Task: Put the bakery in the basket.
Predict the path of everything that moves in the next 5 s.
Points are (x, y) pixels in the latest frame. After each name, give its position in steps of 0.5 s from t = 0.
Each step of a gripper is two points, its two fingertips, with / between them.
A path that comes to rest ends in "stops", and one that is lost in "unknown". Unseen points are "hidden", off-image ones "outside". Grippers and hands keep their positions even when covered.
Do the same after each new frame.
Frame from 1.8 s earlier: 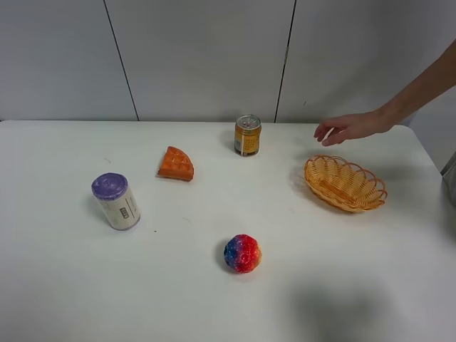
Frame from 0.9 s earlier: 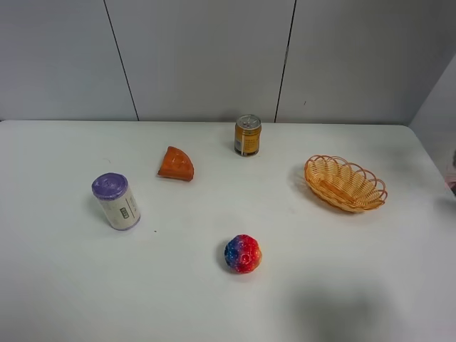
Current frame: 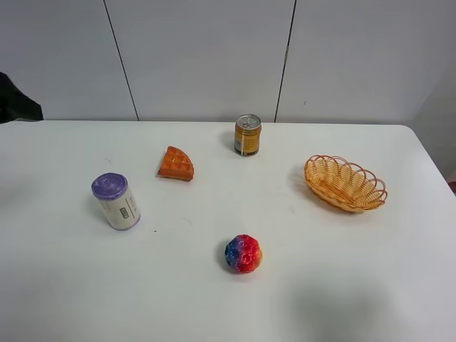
orange-brown waffle wedge: (176, 165) (176, 165) (176, 165) (176, 165) (170, 163) (174, 163) (178, 164) (179, 164) (187, 165) (193, 158) (234, 147)
black robot gripper: (41, 118)/(1, 122) (141, 130)/(100, 127) (196, 144)/(158, 137) (200, 157)/(165, 150) (197, 161)/(162, 155) (196, 154)/(161, 149) (193, 148)/(157, 144) (193, 155)/(158, 151) (201, 167)/(167, 164) (199, 170)/(177, 164) (237, 163)/(218, 158)

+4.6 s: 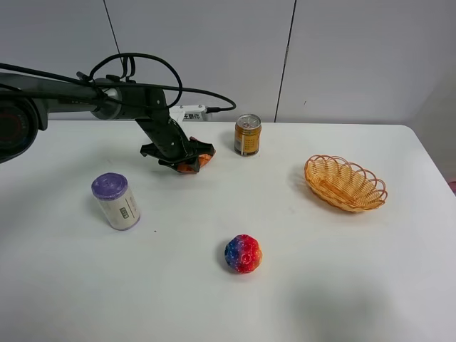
orange-brown waffle wedge: (195, 156) (243, 145) (292, 133) (335, 129) (353, 134) (351, 149) (345, 172) (344, 187) (349, 189) stops
black robot gripper: (198, 170)/(179, 165) (247, 162)/(228, 157) (296, 153)/(278, 149) (340, 149)/(322, 147) (363, 147)/(346, 150) (362, 158)/(347, 163) (359, 172)/(350, 167) (363, 164)/(361, 144) (369, 135)/(369, 114) outside outside

